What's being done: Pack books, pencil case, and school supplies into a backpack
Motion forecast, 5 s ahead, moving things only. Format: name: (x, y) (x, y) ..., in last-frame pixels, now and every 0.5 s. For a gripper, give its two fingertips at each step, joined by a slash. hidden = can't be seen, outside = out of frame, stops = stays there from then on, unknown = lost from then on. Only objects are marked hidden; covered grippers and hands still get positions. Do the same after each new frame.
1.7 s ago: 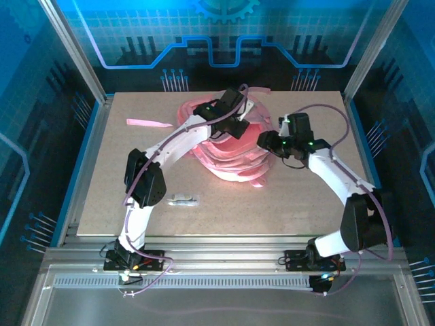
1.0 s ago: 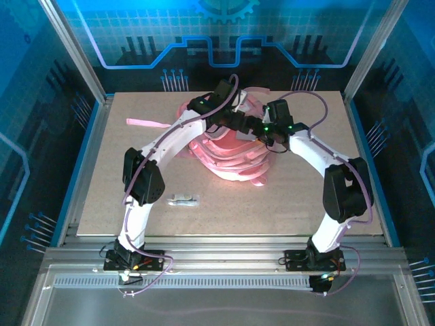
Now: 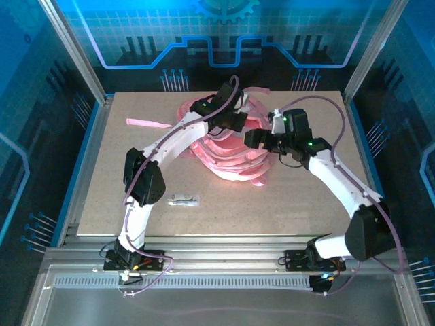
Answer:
clear plastic stationery case: (184, 200) (184, 200) (184, 200) (184, 200) (189, 180) (195, 160) (266, 139) (281, 154) (278, 153) (269, 149) (250, 141)
robot's left gripper: (238, 116)/(238, 116) (200, 123)/(224, 123) (147, 149)/(169, 141) (134, 155)/(153, 142) (130, 155)/(148, 142) (150, 144)/(171, 136) (209, 134)/(225, 140) (231, 136)/(242, 144) (236, 141)/(236, 141) (234, 122)/(234, 122) (238, 123)/(238, 123)
robot's right gripper: (246, 144)/(262, 138) (222, 190)/(231, 170) (189, 206)/(192, 184) (185, 206)/(185, 187) (184, 200)/(185, 190) (198, 163)/(203, 155) (265, 142)/(273, 139) (277, 157)/(286, 156) (277, 155)/(285, 154) (267, 152)/(274, 152) (247, 138)/(256, 140)

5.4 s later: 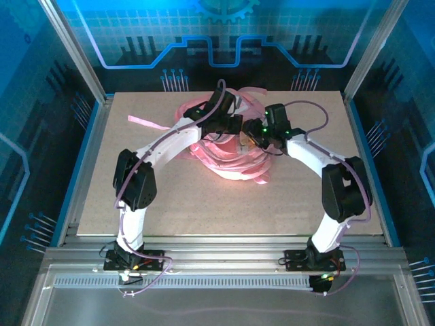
pink backpack: (225, 134) (231, 139) (236, 143) (235, 143) (233, 141) (233, 141) (233, 140) (234, 140) (234, 140) (234, 138) (233, 136)
clear plastic stationery case: (244, 139) (250, 143) (254, 147) hidden hidden hidden hidden hidden hidden hidden hidden
robot's left gripper: (237, 121)/(237, 121) (241, 121)/(241, 121) (253, 124)/(253, 124) (254, 125)/(254, 125) (244, 124)/(260, 124) (191, 142)/(209, 138) (193, 147)/(201, 145) (195, 150)/(202, 147) (196, 147)/(203, 144) (196, 145)/(204, 141) (200, 144)/(212, 138)
robot's right gripper: (243, 132)/(251, 135) (241, 133)/(249, 136) (257, 148)/(265, 148) (251, 155)/(257, 155) (263, 157)/(277, 155) (246, 170)/(265, 169) (220, 161)/(240, 163) (220, 163)/(243, 160) (236, 173)/(255, 168) (241, 171)/(243, 170) (237, 168)/(238, 168)

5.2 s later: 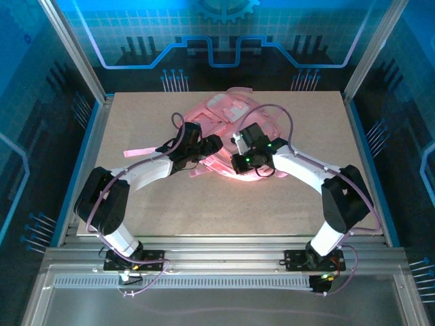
pink backpack: (232, 135) (233, 134) (233, 133) (233, 132) (232, 132) (231, 132) (230, 133) (229, 133) (228, 133) (234, 133) (243, 135)
robot's left gripper: (204, 145)/(217, 138) (220, 142)/(226, 137) (224, 139)/(224, 139) (225, 138)/(225, 138) (223, 137)/(223, 137) (221, 136)/(221, 136) (220, 136)/(220, 136) (219, 137)/(219, 137) (218, 136)/(218, 136) (218, 133)/(218, 133) (203, 123)/(215, 115)
robot's right gripper: (236, 166)/(236, 166) (235, 168)/(242, 162) (238, 164)/(243, 161) (241, 160)/(241, 160) (252, 163)/(252, 163) (258, 164)/(263, 162) (238, 164)/(245, 161) (237, 164)/(238, 164) (252, 161)/(252, 161) (260, 157)/(260, 157) (227, 166)/(227, 166)

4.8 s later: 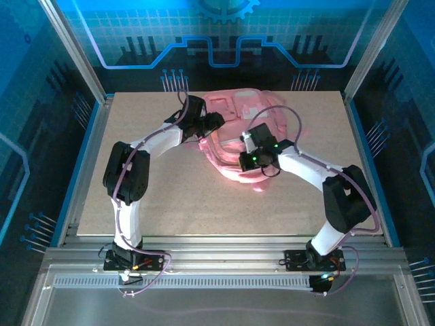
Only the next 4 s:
pink backpack: (243, 134) (243, 138) (247, 138) (247, 138) (242, 137) (233, 134) stops
robot's left gripper: (211, 123)/(220, 118) (196, 141)/(207, 130) (209, 139)/(209, 139) (209, 137)/(209, 137) (210, 135)/(210, 135) (205, 136)/(205, 136) (184, 141)/(203, 134) (140, 148)/(165, 145) (135, 154)/(159, 152)
robot's right gripper: (243, 164)/(243, 163) (219, 160)/(219, 160) (223, 164)/(223, 164) (252, 170)/(252, 169) (275, 154)/(275, 154) (267, 142)/(268, 141) (282, 152)/(299, 145) (290, 167)/(308, 160) (284, 162)/(306, 152)

